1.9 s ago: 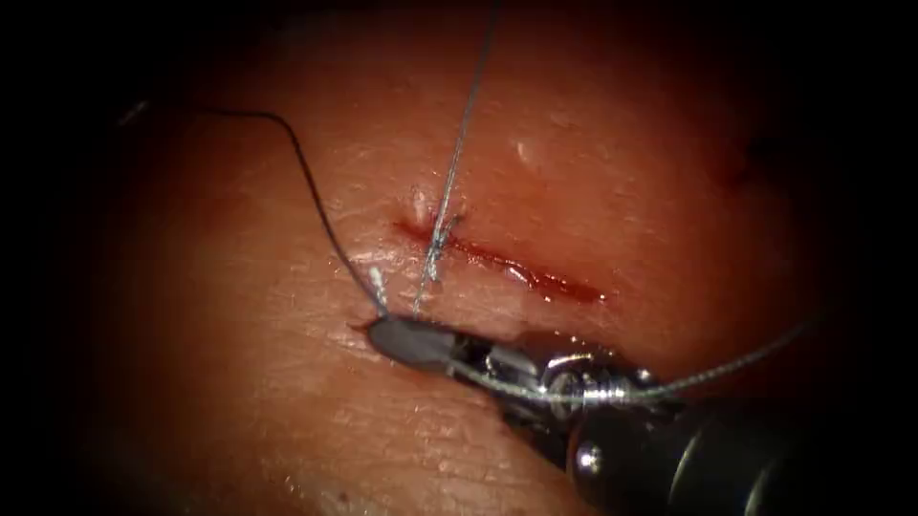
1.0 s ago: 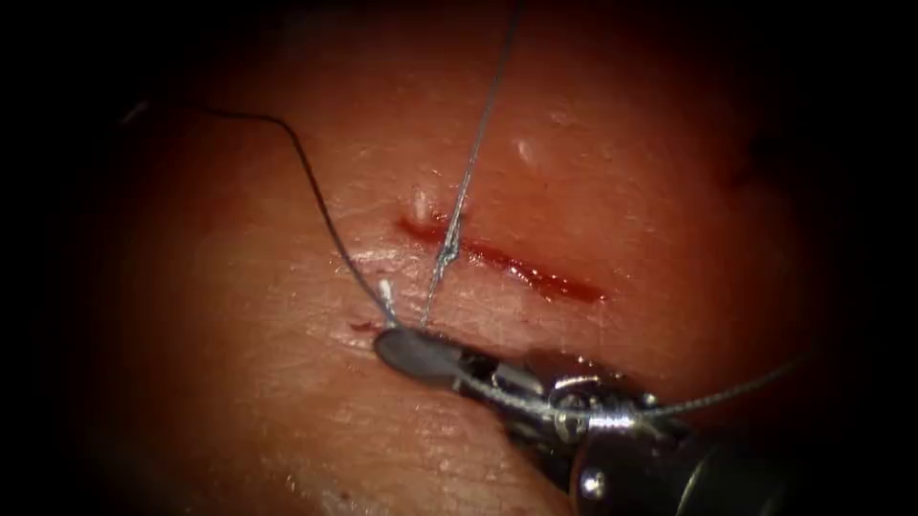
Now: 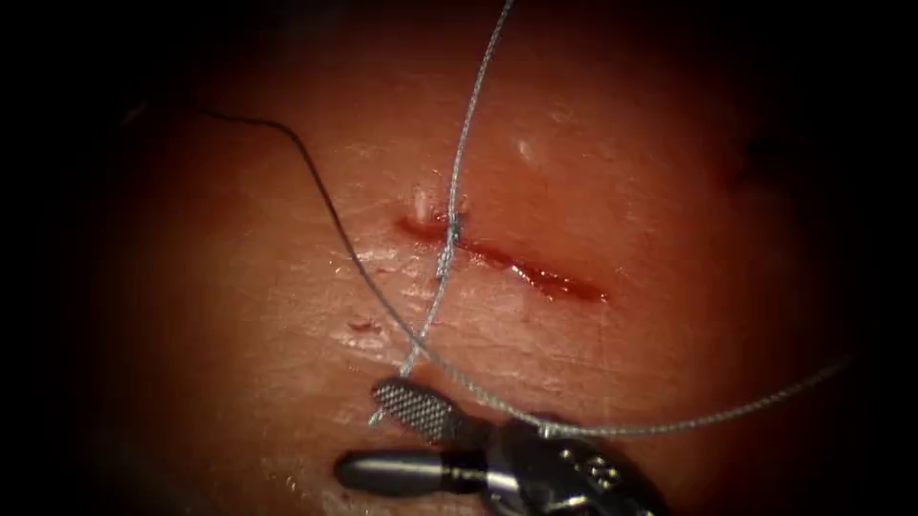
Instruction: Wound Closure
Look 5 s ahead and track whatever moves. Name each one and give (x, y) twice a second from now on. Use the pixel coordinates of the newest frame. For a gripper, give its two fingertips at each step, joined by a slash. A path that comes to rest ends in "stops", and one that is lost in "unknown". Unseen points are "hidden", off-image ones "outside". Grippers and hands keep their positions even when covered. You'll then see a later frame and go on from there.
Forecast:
long blue suture thread: (456, 351) (483, 277) (509, 202) (525, 162) (525, 165) (525, 161) (525, 165) (525, 180) (523, 224) (498, 254) (470, 281)
short blue suture tail: (403, 370) (422, 372) (442, 374) (455, 376) (458, 376) (459, 376) (470, 373) stops
right gripper: (376, 388)/(336, 469) (413, 293)/(365, 371) (451, 198)/(394, 274) (435, 138)/(371, 211) (402, 135)/(340, 206) (394, 127)/(331, 196) (354, 137)/(331, 166) (335, 158)/(323, 174) (345, 172)/(298, 248) (360, 186)/(298, 282) (401, 198)/(336, 298)

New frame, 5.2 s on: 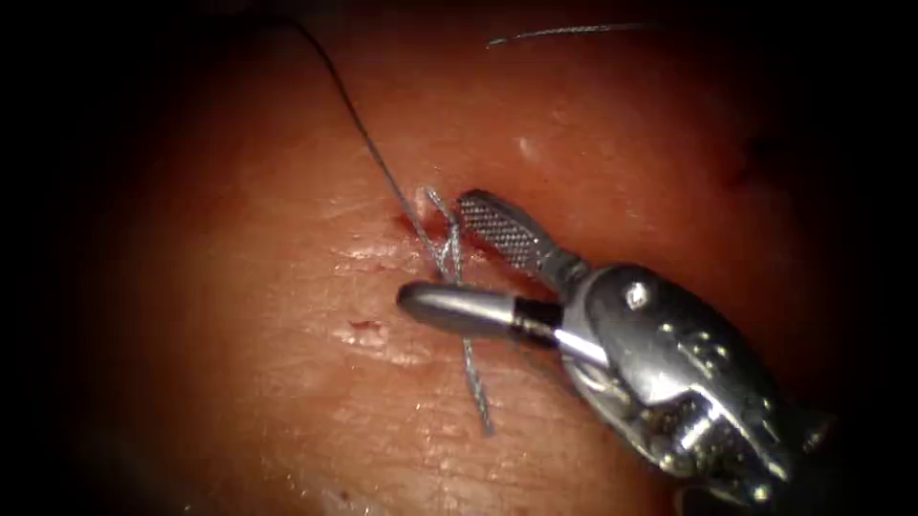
long blue suture thread: (465, 294) (465, 294) (465, 294) (464, 293) (463, 292) (462, 291) (471, 282) (484, 268) (477, 268) (467, 268) (462, 268)
short blue suture tail: (473, 373) (473, 373) (473, 373) (465, 367) (457, 362) (427, 343) (384, 322) (382, 325) (390, 325) (388, 327) (380, 328)
left gripper: outside (519, 155)/(470, 367) (525, 400)/(466, 514) (513, 392)/(473, 471) (501, 384)/(479, 426) (467, 363)/(457, 382) (416, 339)/(407, 359) (402, 339)/(393, 359) (408, 337)/(397, 357) (410, 339)/(401, 360) (407, 344)/(398, 365)
right gripper: (460, 198)/(399, 295) (670, 208)/(622, 303) (661, 251)/(610, 355) (629, 291)/(578, 406) (597, 330)/(546, 457) (536, 360)/(490, 484) (460, 327)/(421, 432) (425, 251)/(380, 350) (380, 221)/(343, 326) (339, 207)/(324, 314) (317, 223)/(315, 306)

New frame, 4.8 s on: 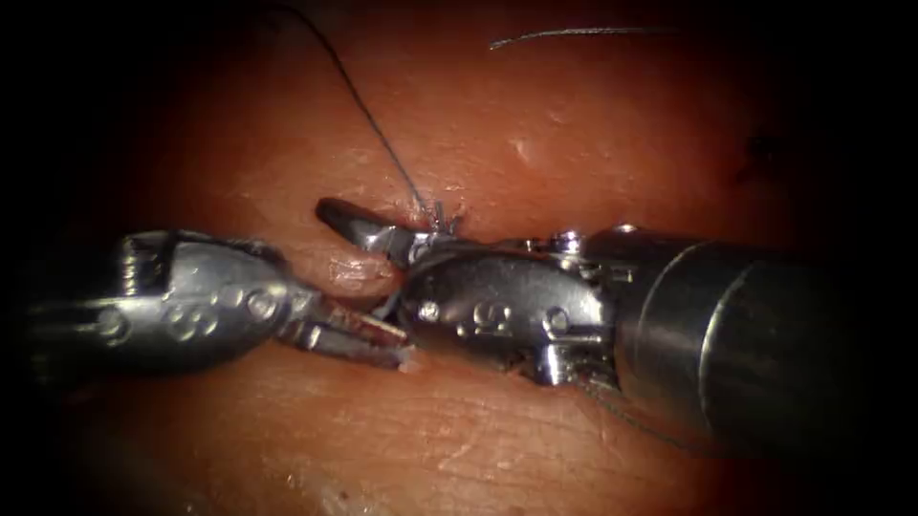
long blue suture thread: (462, 268) (462, 269) (463, 270) (464, 272) (466, 273) (466, 274) (466, 274) (466, 274) (466, 274) (474, 259) (483, 240)
short blue suture tail: (386, 328) (372, 327) (364, 327) hidden hidden (192, 232) (162, 218) (170, 293) (174, 312) stops
left gripper: (410, 341)/(402, 363) (402, 347)/(393, 369) (367, 319)/(360, 357) (290, 238)/(292, 317) (213, 157)/(223, 277) (211, 220)/(200, 361) (192, 212)/(161, 349) (138, 173)/(139, 297) (177, 159)/(179, 296) (278, 171)/(276, 279) (388, 189)/(384, 256)
right gripper: (318, 208)/(316, 312) (314, 245)/(314, 296) (352, 259)/(350, 290) (454, 237)/(442, 297) (556, 215)/(534, 305) (567, 221)/(543, 320) (561, 229)/(533, 335) (550, 236)/(522, 349) (558, 233)/(520, 353) (579, 232)/(533, 361) (601, 232)/(549, 370)

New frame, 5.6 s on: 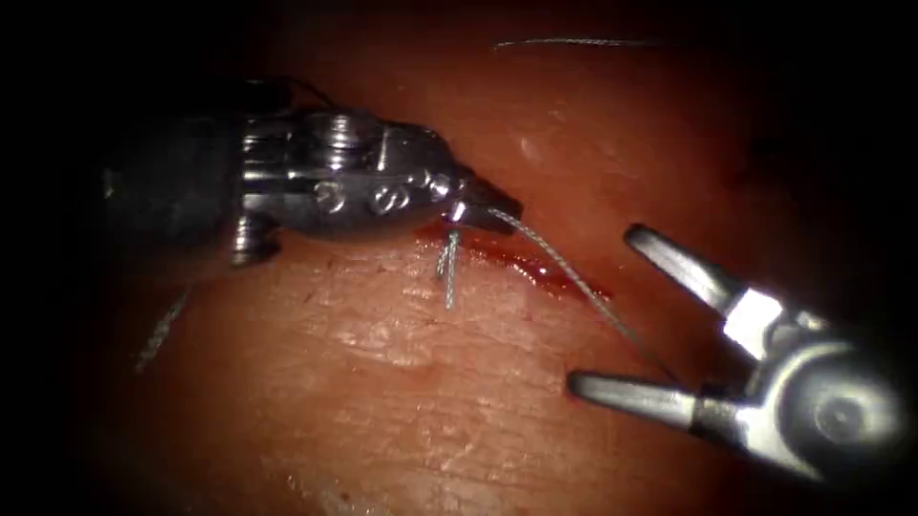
curved suture needle: hidden hidden hidden hidden (214, 197) (255, 193) (361, 188) (468, 183) (464, 169) (461, 155) (462, 160)
long blue suture thread: (495, 218) (633, 241) (621, 229) (552, 208) (549, 208) (573, 215) (641, 228) (710, 241) (693, 177) (677, 113) (671, 70)
left gripper: (521, 209)/(514, 228) (703, 164)/(675, 295) (648, 82)/(657, 293) (405, 46)/(426, 261) (249, 117)/(266, 240) (287, 169)/(291, 233) (338, 150)/(341, 266) (389, 130)/(390, 300) (393, 140)/(388, 252) (396, 149)/(387, 205) (409, 174)/(397, 196)
right gripper: (628, 232)/(568, 381) (733, 252)/(660, 406) (739, 258)/(665, 409) (709, 259)/(637, 409) (694, 262)/(621, 411) (676, 266)/(603, 415) (673, 267)/(600, 416) (670, 268)/(597, 417) (663, 269)/(589, 418) (656, 270)/(581, 419) (626, 230)/(559, 360)

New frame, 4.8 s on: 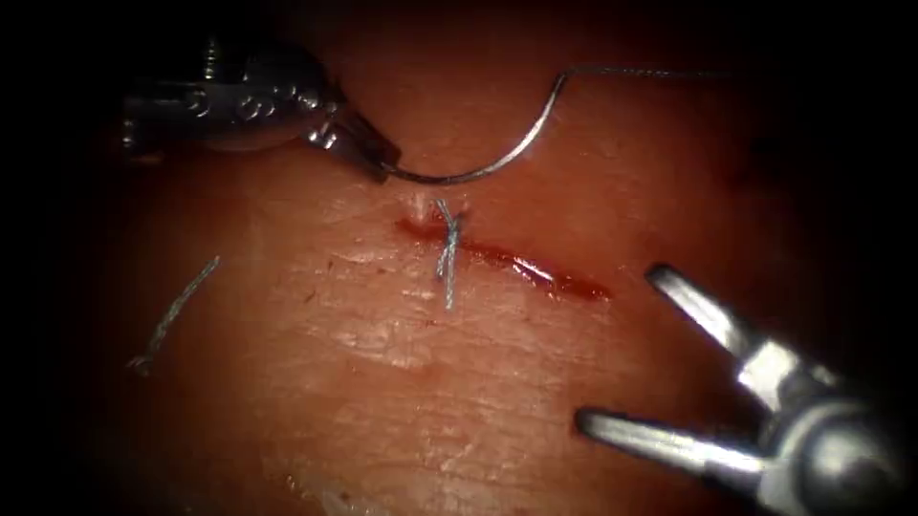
curved suture needle: (459, 146) (468, 181) (455, 189) (442, 190) (450, 201) (452, 225) (440, 252) (427, 278) (436, 269) (444, 260) (462, 252)
long blue suture thread: (667, 75) (677, 63) (671, 54) (663, 50) (670, 65) (679, 100) (682, 142) (686, 183) (670, 155) (655, 126) (645, 100)
left gripper: (399, 155)/(386, 176) (423, 202)/(415, 226) (416, 212)/(410, 241) (408, 216)/(404, 246) (404, 152)/(407, 298) (414, 137)/(418, 333) (429, 183)/(428, 333) (445, 229)/(438, 333) (465, 227)/(459, 302) (485, 225)/(479, 272) (511, 224)/(502, 245)
right gripper: (651, 271)/(577, 420) (588, 168)/(534, 271) (587, 138)/(538, 220) (555, 130)/(527, 173) (549, 139)/(536, 163) (547, 159)/(539, 188) (526, 184)/(524, 219) (505, 209)/(509, 251) (517, 174)/(498, 254) (529, 139)/(487, 257) (549, 100)/(476, 244)

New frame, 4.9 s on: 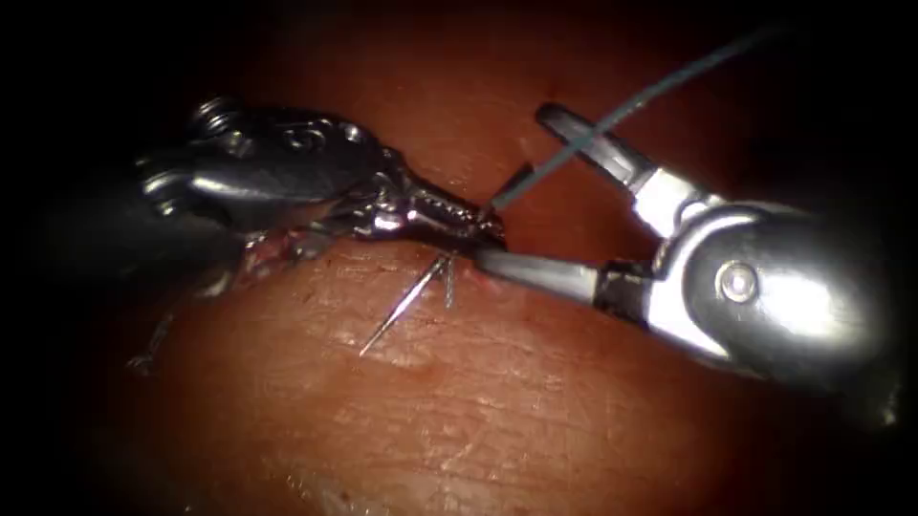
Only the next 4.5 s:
curved suture needle: (450, 252) (477, 261) (496, 272) (504, 262) (505, 244) (527, 235) (589, 221) (651, 206) (645, 192) (608, 178)
long blue suture thread: (643, 103) (671, 141) (703, 192) (733, 232) (760, 234) (765, 225) (777, 216) (789, 206) (763, 191) (717, 178)
left gripper: (501, 224)/(496, 248) (526, 236)/(518, 255) (545, 252)/(538, 267) (537, 246)/(530, 262) (509, 230)/(505, 249) (503, 220)/(505, 259) (497, 199)/(511, 282) (491, 179)/(517, 304) (509, 253)/(532, 352) (524, 324)/(538, 387)
right gripper: (539, 110)/(478, 259) (521, 105)/(467, 205) (486, 112)/(455, 156) (528, 99)/(470, 175) (581, 73)/(484, 199) (608, 73)/(520, 187) (656, 87)/(596, 169) (705, 101)/(672, 150) (675, 103)/(661, 137) (624, 89)/(613, 121)

